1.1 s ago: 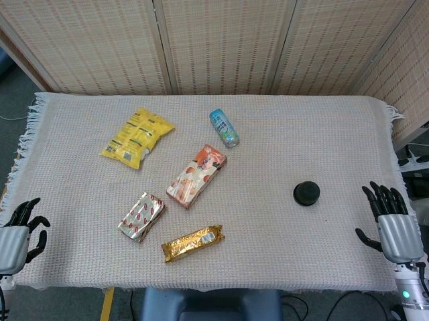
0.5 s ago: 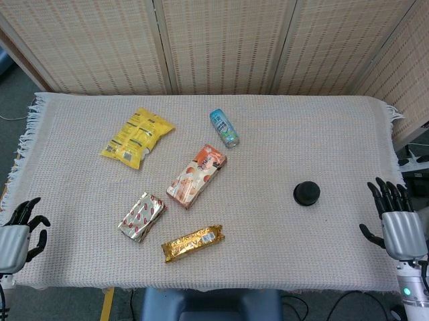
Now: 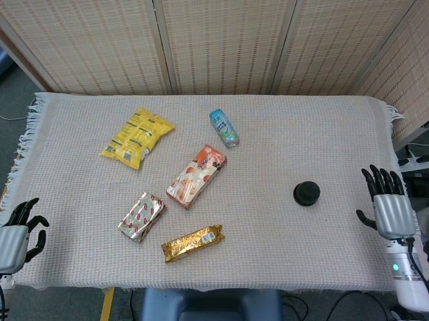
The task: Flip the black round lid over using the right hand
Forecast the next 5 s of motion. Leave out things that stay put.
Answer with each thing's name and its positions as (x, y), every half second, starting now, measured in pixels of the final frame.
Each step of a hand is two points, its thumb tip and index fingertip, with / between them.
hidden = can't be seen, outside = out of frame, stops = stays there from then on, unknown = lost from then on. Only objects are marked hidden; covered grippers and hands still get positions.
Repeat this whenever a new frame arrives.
black round dice cup lid: (307, 193) (307, 193) (307, 193) (307, 193) (308, 193) (309, 189) (305, 181) (318, 182) (327, 184) (304, 181) (308, 189)
black round dice cup base: (306, 195) (306, 195) (306, 195) (306, 195) (307, 195) (308, 191) (304, 183) (316, 183) (325, 186) (300, 183) (305, 191)
right robot hand: (357, 211)/(362, 169) (333, 206)/(334, 167) (313, 203)/(312, 168) (302, 206)/(300, 172) (300, 205)/(299, 176) (301, 199)/(301, 177) (298, 193)/(296, 171) (310, 194)/(308, 172) (319, 197)/(317, 173) (297, 196)/(293, 171) (302, 203)/(299, 178)

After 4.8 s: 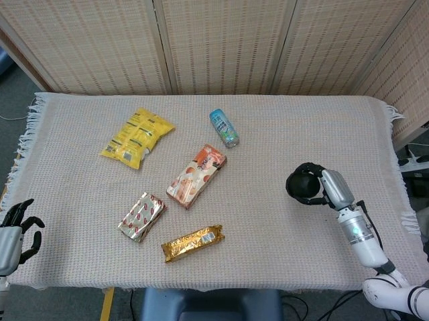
black round dice cup lid: (304, 185) (315, 197) (308, 196) (303, 197) (306, 199) (308, 199) (309, 199) (309, 198) (309, 196) (311, 195) (334, 207)
black round dice cup base: (300, 186) (314, 199) (306, 198) (301, 199) (304, 201) (307, 201) stops
right robot hand: (297, 199)/(294, 174) (309, 209)/(306, 185) (301, 208)/(299, 185) (297, 209)/(295, 186) (300, 211)/(296, 189) (305, 213)/(297, 183) (308, 213)/(300, 176) (308, 210)/(303, 181) (306, 207)/(304, 185) (308, 208)/(306, 187) (332, 219)/(329, 199)

